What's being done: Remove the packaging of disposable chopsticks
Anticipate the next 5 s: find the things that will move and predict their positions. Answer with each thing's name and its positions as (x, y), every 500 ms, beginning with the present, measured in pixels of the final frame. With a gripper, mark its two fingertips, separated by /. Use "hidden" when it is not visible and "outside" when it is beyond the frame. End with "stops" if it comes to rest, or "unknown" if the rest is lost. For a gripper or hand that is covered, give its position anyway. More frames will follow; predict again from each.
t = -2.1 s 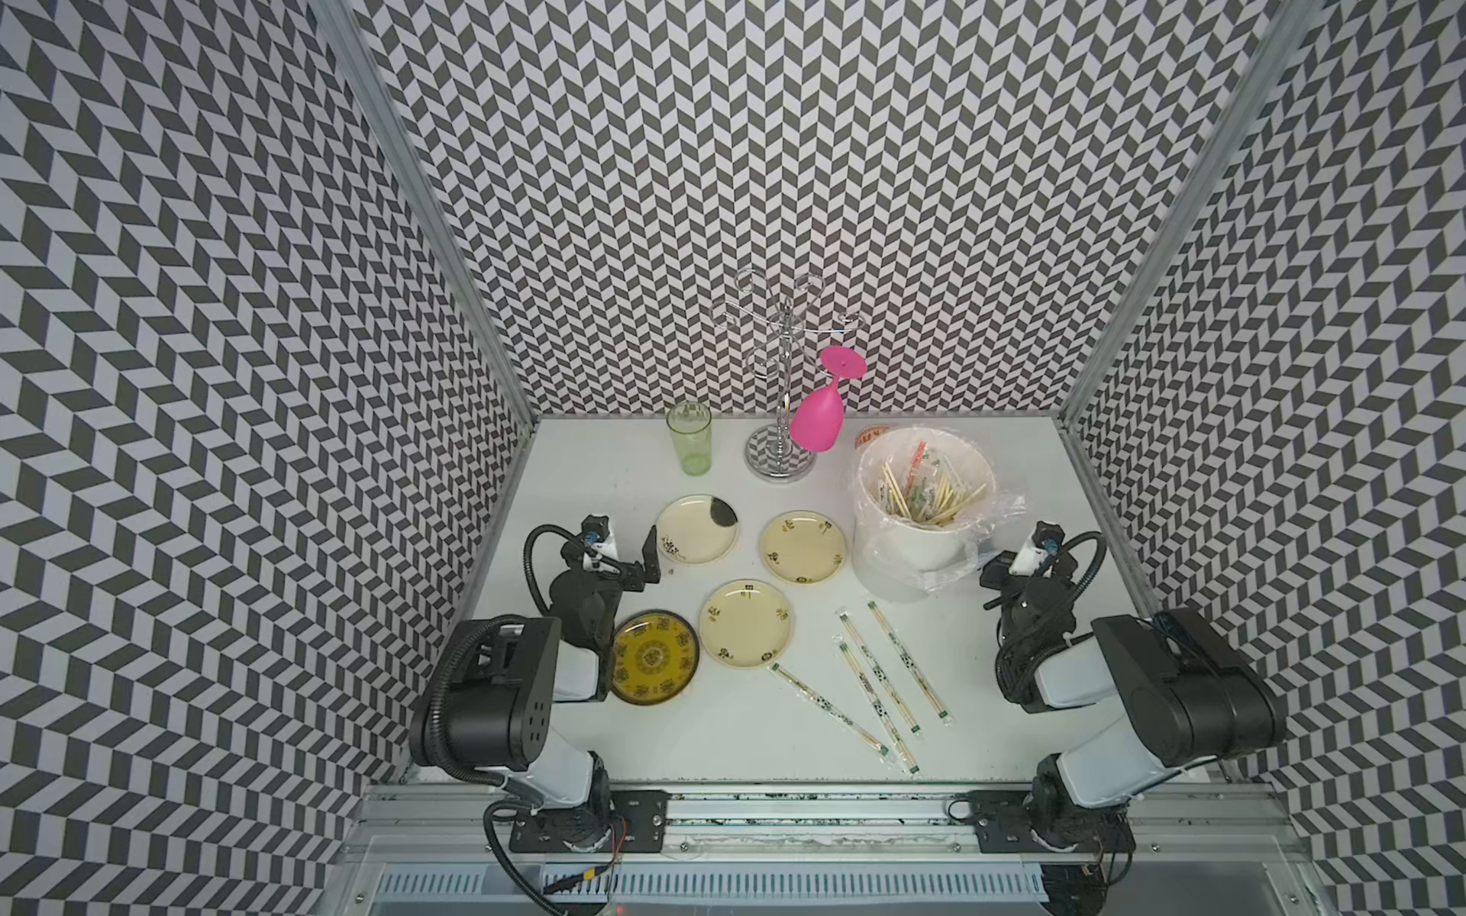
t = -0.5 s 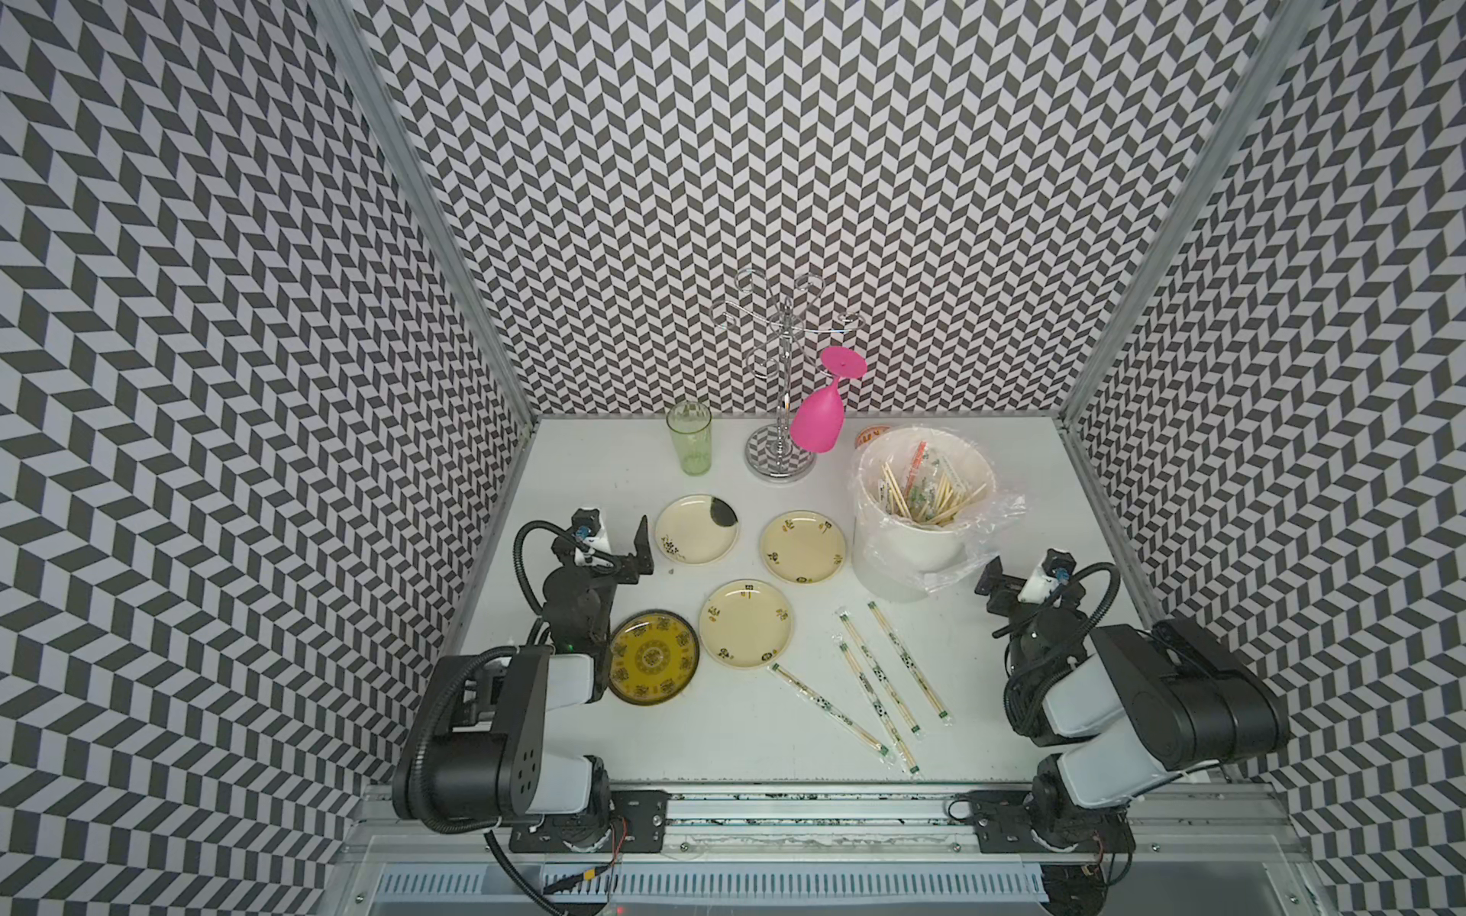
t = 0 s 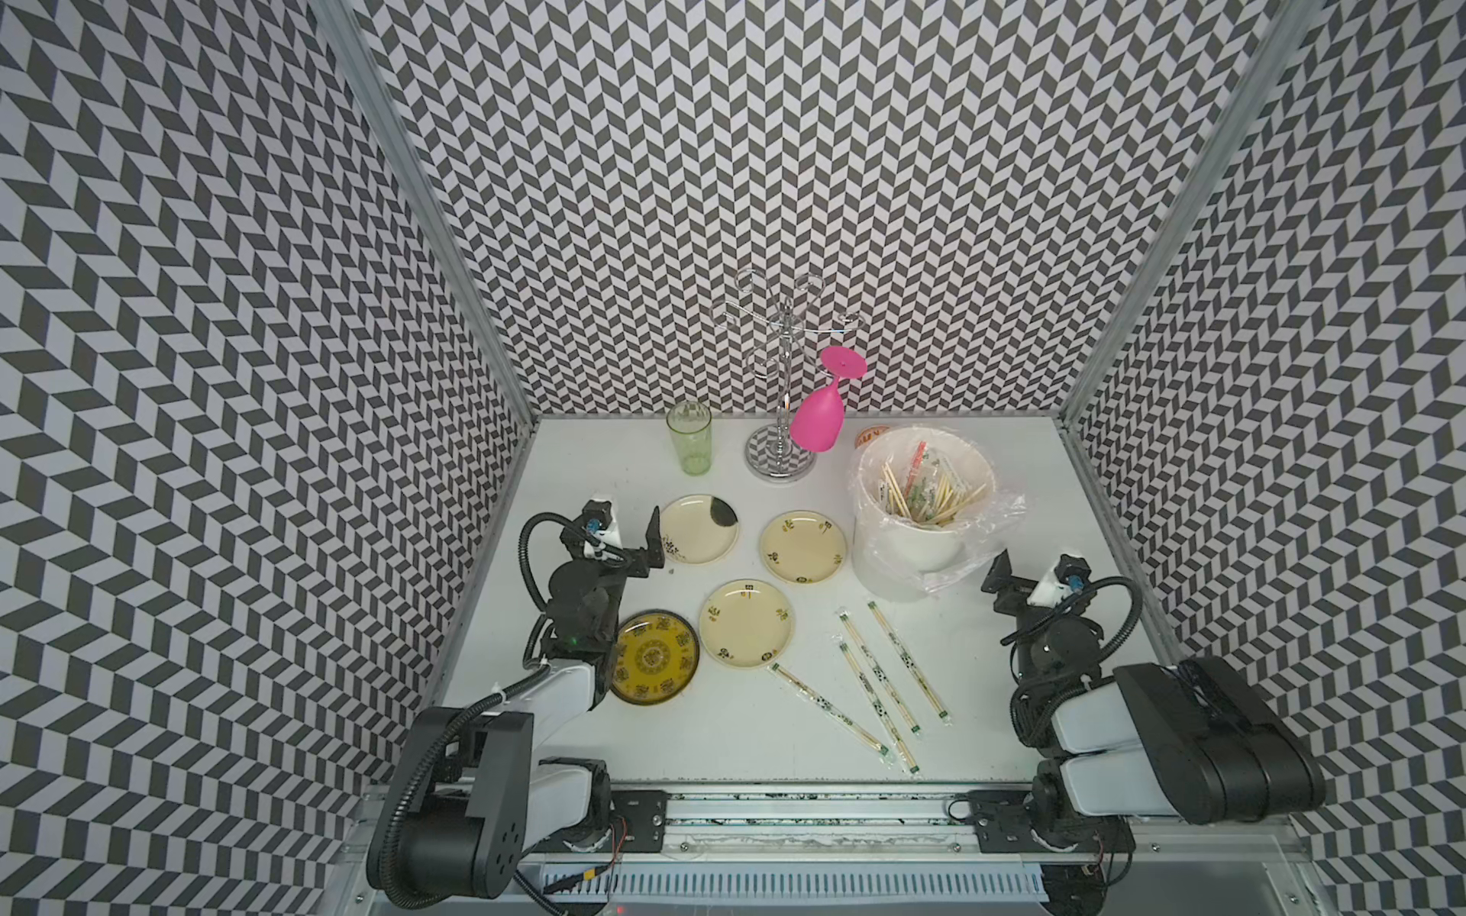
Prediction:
wrapped disposable chopsticks: (829, 710) (829, 710) (829, 710) (829, 710) (832, 710) (838, 711) (845, 712) (840, 682) (828, 632) (816, 582) (834, 536)
left gripper: (609, 502)/(657, 506) (602, 467)/(657, 472) (636, 468)/(683, 487) (746, 561)/(764, 598) (837, 678)/(833, 708) (851, 692)/(846, 713) (865, 705)/(860, 719) (860, 679)/(856, 690) (842, 628)/(840, 638) (825, 577)/(825, 586) (836, 531)/(838, 538)
right gripper: (1006, 550)/(1058, 559) (1038, 511)/(1097, 527) (1059, 491)/(1118, 512) (1057, 481)/(1114, 491) (1008, 473)/(1059, 464) (987, 487)/(1033, 473) (966, 501)/(1007, 482) (955, 491)/(993, 471) (952, 467)/(987, 446) (948, 442)/(980, 421) (946, 431)/(962, 412)

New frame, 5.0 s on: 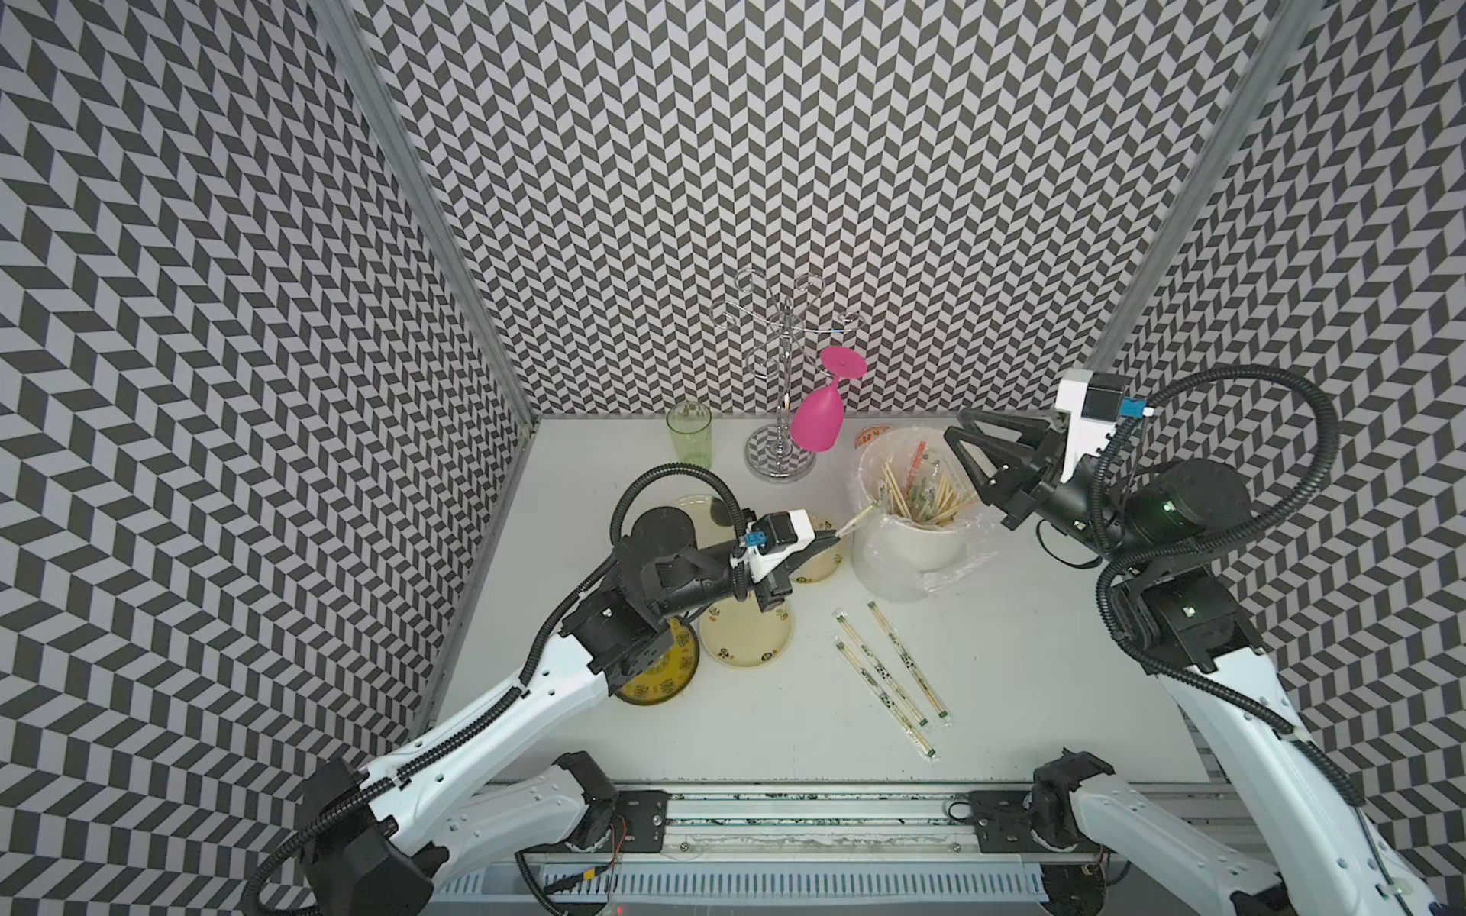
wrapped disposable chopsticks: (834, 536) (861, 458) (861, 412) (866, 427) (864, 430) (857, 416) (842, 412) (836, 434) (833, 459) (836, 472) (843, 477)
left gripper: (836, 531)/(838, 538) (861, 463)/(861, 469) (864, 424)/(864, 431) (867, 442)/(867, 449) (861, 442)/(857, 482) (851, 409)/(852, 491) (851, 407)/(864, 448) (856, 435)/(862, 455) (858, 461)/(860, 472) (863, 478)/(863, 485) (870, 488)/(870, 495)
right gripper: (946, 431)/(962, 412) (925, 451)/(935, 419) (880, 513)/(880, 447) (853, 530)/(851, 480) (837, 525)/(834, 503) (831, 502)/(831, 494) (825, 495)/(825, 489) (824, 523)/(829, 491) (823, 555)/(834, 492) (821, 563)/(836, 501) (819, 555)/(836, 514)

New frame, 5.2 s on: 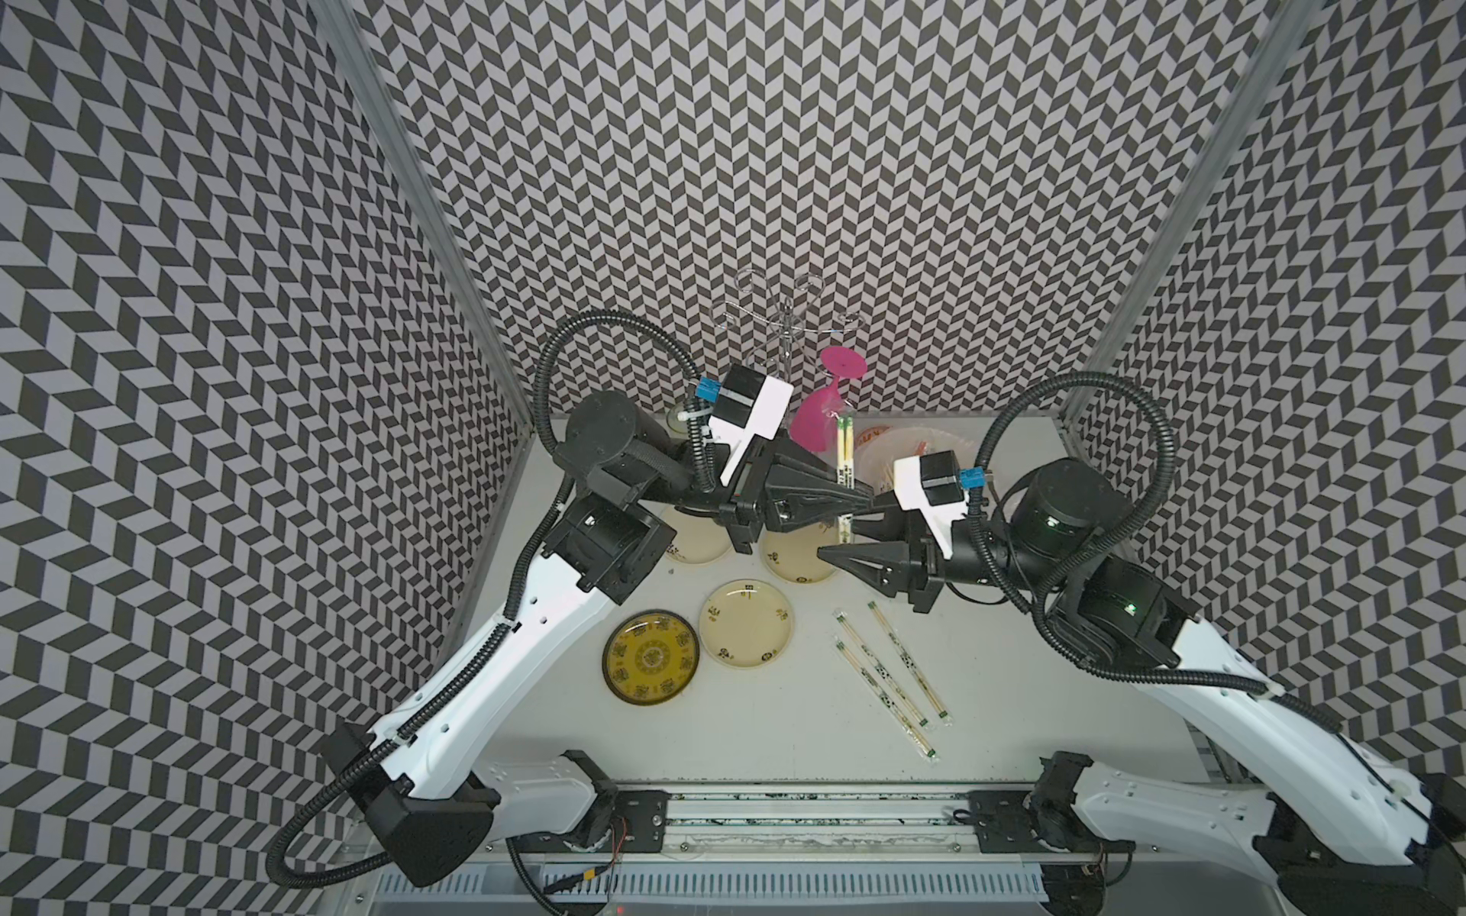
wrapped disposable chopsticks: (845, 479) (844, 472) (845, 466) (840, 447) (833, 455) (826, 472) (820, 484) stops
left gripper: (873, 492)/(873, 499) (873, 480)/(873, 489) (873, 473)/(873, 485) (865, 431)/(854, 511) (855, 415)/(846, 489) (845, 407)/(842, 454) (831, 402)/(833, 424) (806, 405)/(806, 412) (794, 400)/(805, 450) (783, 402)/(800, 476) (781, 402)/(790, 455)
right gripper: (818, 552)/(836, 520) (818, 547)/(824, 522) (818, 538)/(818, 526) (820, 527)/(820, 519) (820, 532)/(820, 525) (820, 542)/(820, 535) (820, 549)/(820, 542) (820, 545)/(820, 538) (816, 551)/(816, 545) stops

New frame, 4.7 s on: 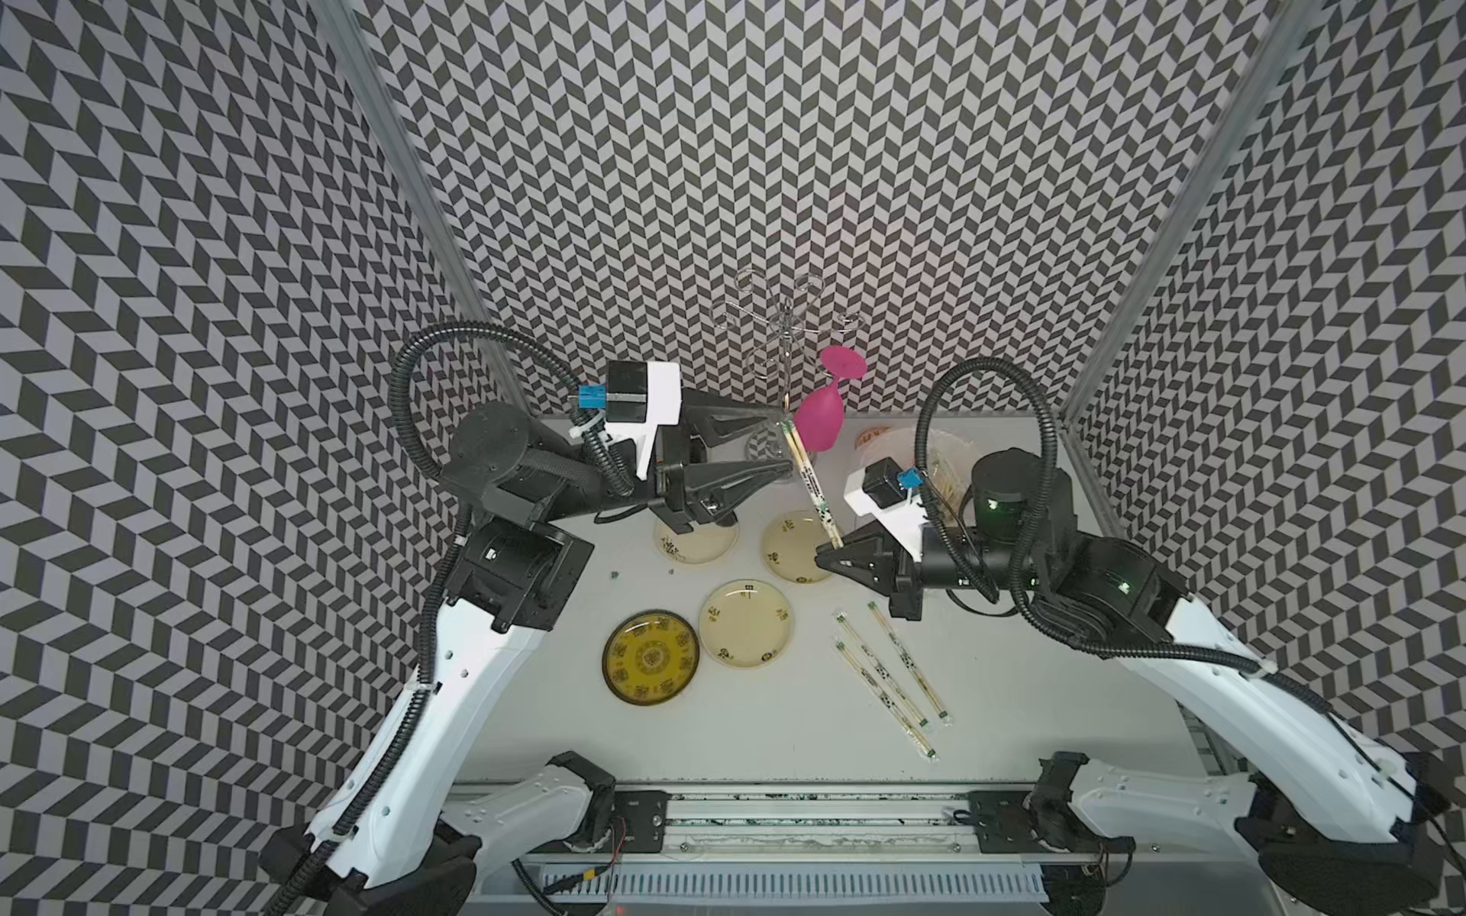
left gripper: (781, 414)/(793, 467) (781, 394)/(788, 447) (793, 426)/(795, 444) (794, 420)/(795, 433) (795, 414)/(795, 421) (797, 421)/(797, 428) (797, 419)/(797, 426) (799, 398)/(802, 431) (801, 404)/(802, 421) (802, 403)/(802, 414) (803, 400)/(803, 409)
right gripper: (816, 561)/(816, 554) (818, 563)/(818, 556) (820, 566)/(820, 559) (814, 568)/(817, 551) (809, 570)/(813, 543) (799, 556)/(809, 518) (797, 538)/(797, 531) stops

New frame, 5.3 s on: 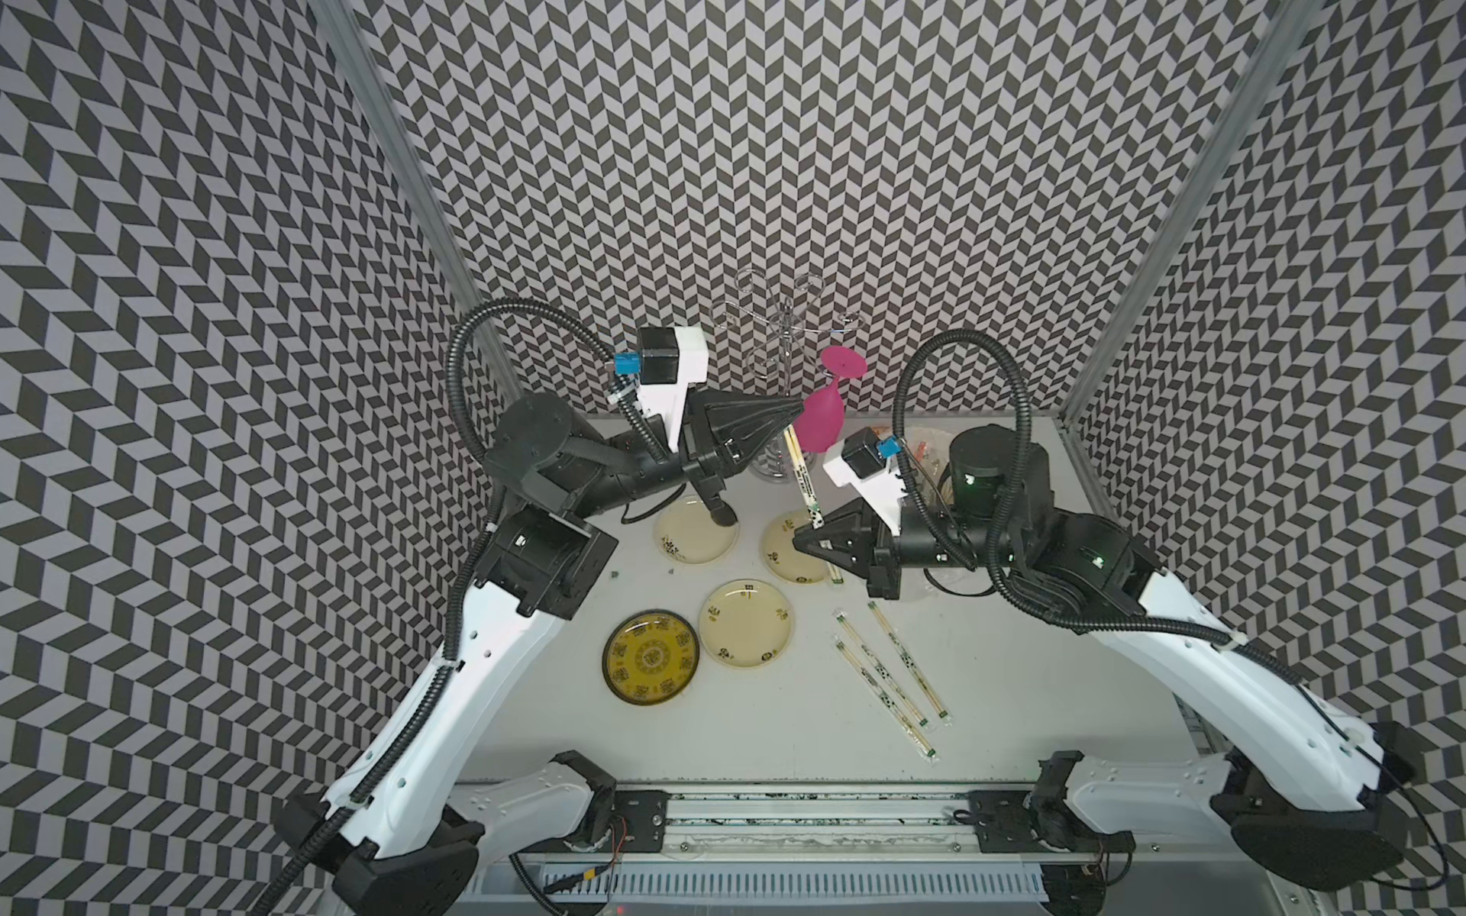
wrapped disposable chopsticks: (811, 497) (799, 483) (809, 417) (823, 420) (835, 499) (825, 507) (820, 508) stops
left gripper: (804, 398)/(804, 405) (776, 373)/(778, 380) (804, 438)/(806, 445) (823, 445)/(828, 464) (820, 388)/(829, 428) (818, 394)/(826, 426) (816, 401)/(822, 420) (816, 405)/(818, 415) (814, 405)/(814, 414) (811, 405)/(811, 413) (794, 383)/(796, 390)
right gripper: (793, 543)/(793, 536) (777, 529)/(777, 523) (785, 479)/(785, 472) (799, 479)/(799, 472) (812, 532)/(812, 525) (807, 544)/(807, 537) (804, 546)/(804, 539) (802, 545)/(802, 538) (804, 545)/(804, 538) (804, 551)/(804, 544) (789, 548)/(789, 541)

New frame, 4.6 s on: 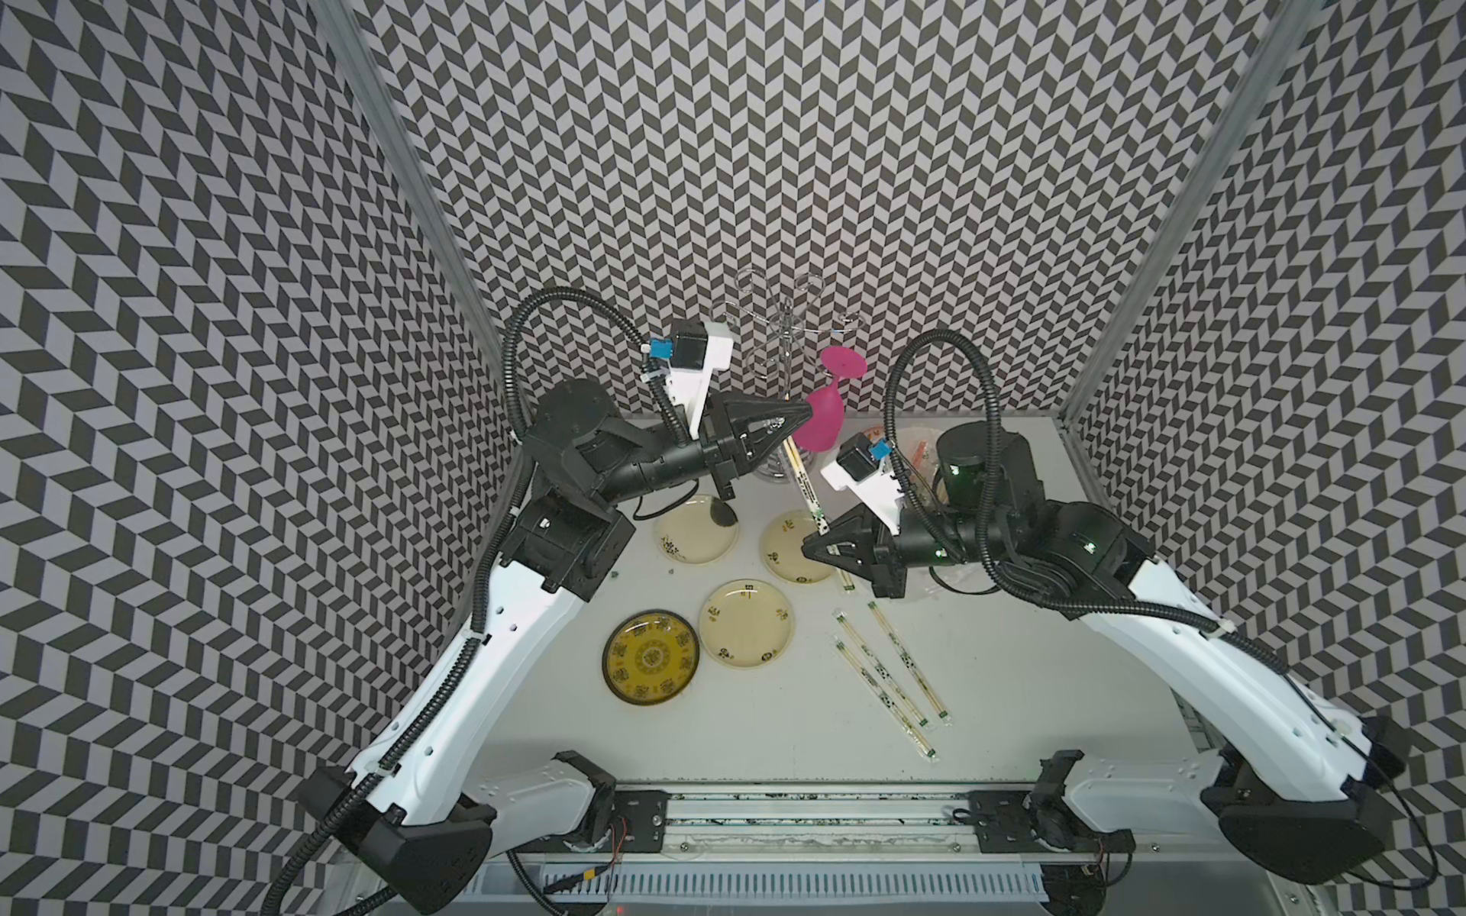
wrapped disposable chopsticks: (818, 513) (806, 508) (816, 469) (828, 433) (852, 441) (858, 465) (852, 483) (852, 483) (850, 481) (820, 454) (790, 428)
left gripper: (811, 405)/(811, 412) (790, 378)/(793, 385) (823, 445)/(825, 452) (835, 470)/(843, 481) (815, 388)/(840, 423) (835, 366)/(855, 409) (845, 379)/(856, 414) (856, 406)/(864, 432) (866, 431)/(868, 440) (825, 403)/(829, 411) (785, 376)/(789, 383)
right gripper: (804, 552)/(804, 545) (786, 547)/(786, 540) (795, 492)/(795, 485) (810, 456)/(810, 447) (826, 459)/(826, 451) (826, 484)/(826, 477) (822, 499)/(822, 492) (822, 499)/(822, 492) (820, 497)/(820, 490) (819, 488)/(823, 475) (818, 479)/(825, 460)

